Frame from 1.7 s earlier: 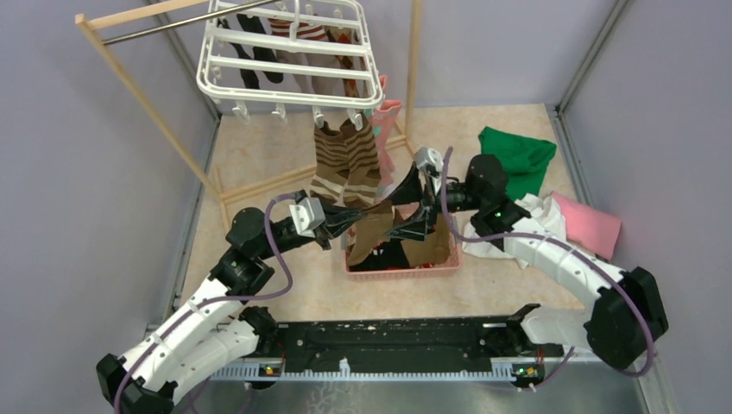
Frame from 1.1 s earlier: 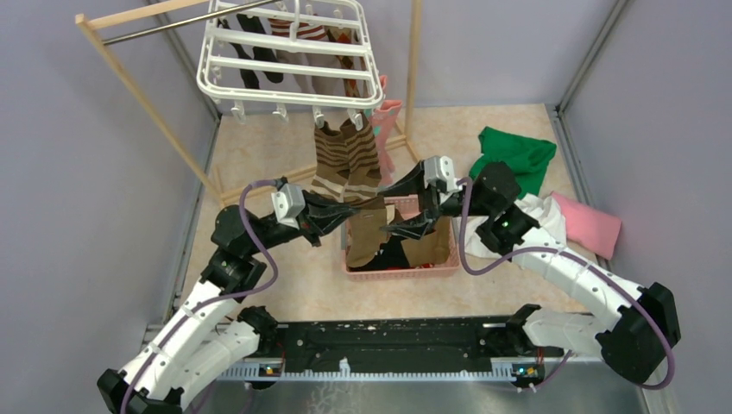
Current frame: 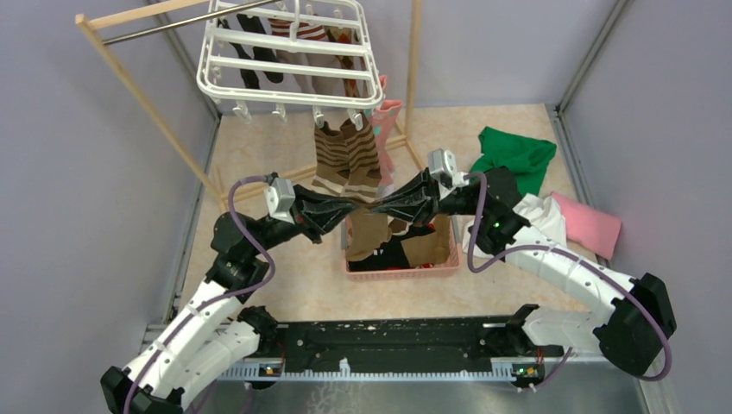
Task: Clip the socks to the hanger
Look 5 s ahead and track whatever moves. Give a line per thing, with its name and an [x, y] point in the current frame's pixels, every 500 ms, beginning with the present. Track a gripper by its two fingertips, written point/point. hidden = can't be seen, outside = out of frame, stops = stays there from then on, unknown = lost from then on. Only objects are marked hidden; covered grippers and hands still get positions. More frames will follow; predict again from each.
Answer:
robot's left gripper: [356, 199]/[357, 202] [311, 180]/[333, 205] [280, 160]/[296, 178] [273, 130]/[283, 145] [281, 115]/[293, 137] [277, 103]/[291, 125] [277, 109]/[292, 129] [276, 103]/[288, 121] [277, 91]/[288, 113] [280, 87]/[289, 107] [284, 93]/[287, 101]

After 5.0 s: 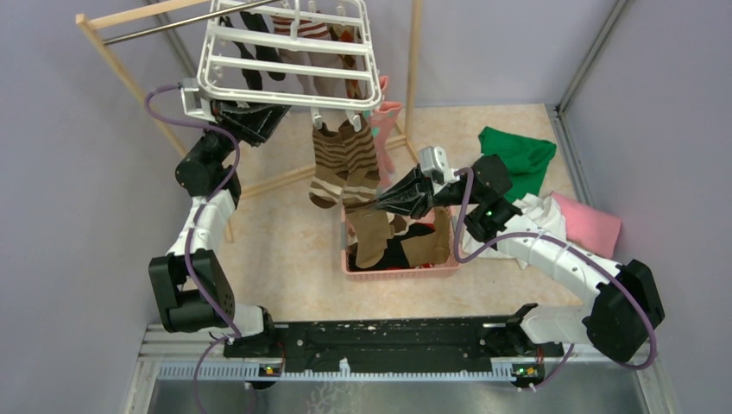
plain brown sock: [369, 234] [369, 234] [369, 234] [369, 234] [370, 234] [371, 234] [376, 225] [366, 213] [344, 203] [331, 188] [338, 167]
robot's left gripper: [284, 93]/[287, 101] [283, 89]/[289, 104] [282, 89]/[289, 105] [285, 89]/[290, 102] [287, 98]/[295, 117] [288, 128]/[298, 148] [289, 151]/[311, 180] [280, 153]/[307, 174] [272, 166]/[301, 182] [254, 171]/[284, 174] [274, 160]/[299, 172]
robot's right gripper: [367, 204]/[367, 202] [367, 204]/[367, 203] [367, 204]/[367, 203] [367, 204]/[367, 203] [367, 205]/[367, 204] [367, 206]/[367, 204] [375, 196]/[375, 195] [356, 179]/[356, 177] [327, 172]/[328, 170] [308, 154]/[309, 153] [330, 133]/[331, 132]

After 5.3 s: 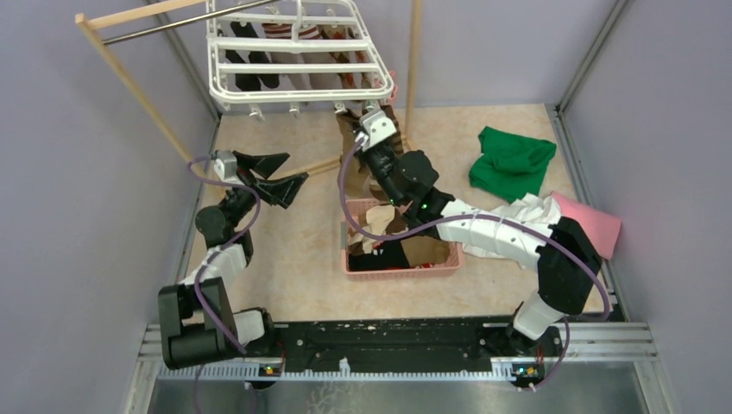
robot's left gripper: [287, 154]/[305, 172] [298, 130]/[311, 150] [317, 119]/[330, 144] [318, 113]/[335, 138] [321, 117]/[342, 142] [318, 102]/[343, 128] [316, 97]/[340, 119] [314, 93]/[339, 115] [317, 88]/[340, 110] [324, 86]/[345, 108] [326, 84]/[346, 105]

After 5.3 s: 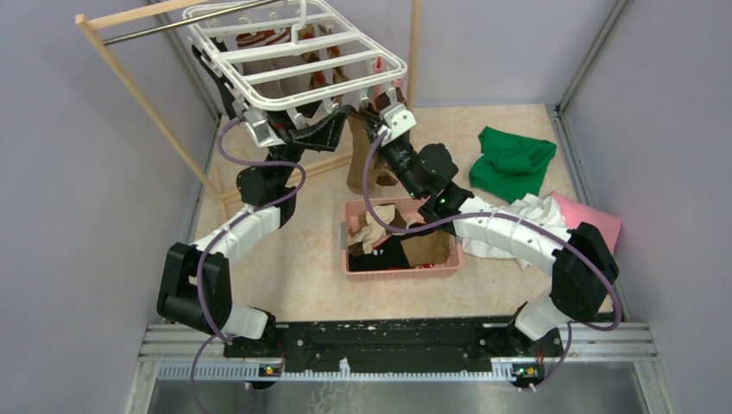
plain brown sock: [363, 152] [363, 152] [363, 152] [363, 152] [362, 152] [360, 157] [356, 160] [351, 161] stops
robot's left gripper: [327, 84]/[346, 104] [327, 84]/[346, 104] [326, 84]/[344, 101] [329, 87]/[341, 98] [331, 89]/[338, 95] [330, 88]/[334, 93] [326, 86]/[330, 91] stops
robot's right gripper: [363, 117]/[364, 116] [363, 117]/[364, 116] [363, 117]/[364, 116] [363, 117]/[364, 116] [363, 117]/[364, 116] [361, 122]/[362, 121] [354, 126]/[355, 125] [348, 134]/[349, 134] [347, 127]/[348, 126] stops

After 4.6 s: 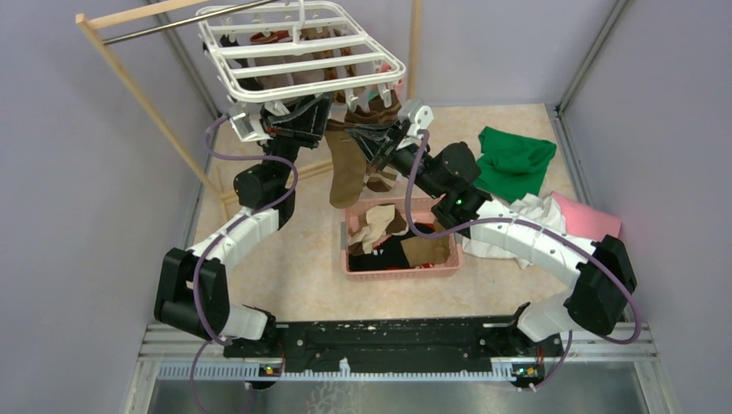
robot's right gripper: [347, 126]/[347, 125] [350, 125]/[350, 124] [348, 131]/[349, 130] [345, 142]/[346, 141] [337, 129]/[338, 128] [328, 127]/[328, 125] [331, 120]/[332, 119] [332, 118]/[333, 117] stops

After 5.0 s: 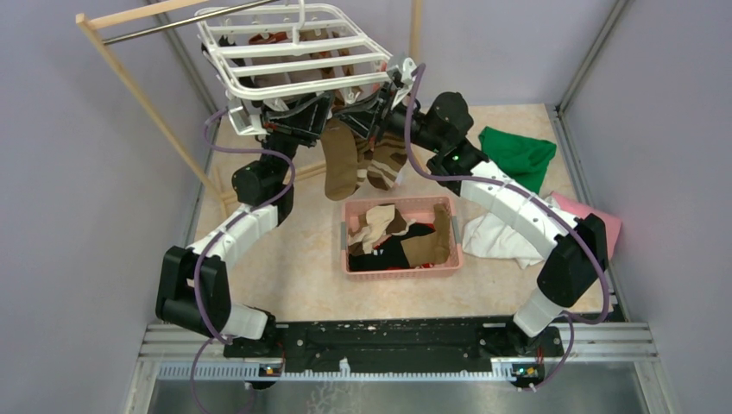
robot's left gripper: [326, 85]/[329, 89] [327, 86]/[329, 90] [327, 86]/[330, 90] [327, 87]/[330, 91] [325, 87]/[328, 91] [326, 87]/[328, 92] [325, 87]/[328, 91] [326, 87]/[328, 92] [322, 82]/[330, 95] [304, 86]/[319, 111] [288, 112]/[308, 135]

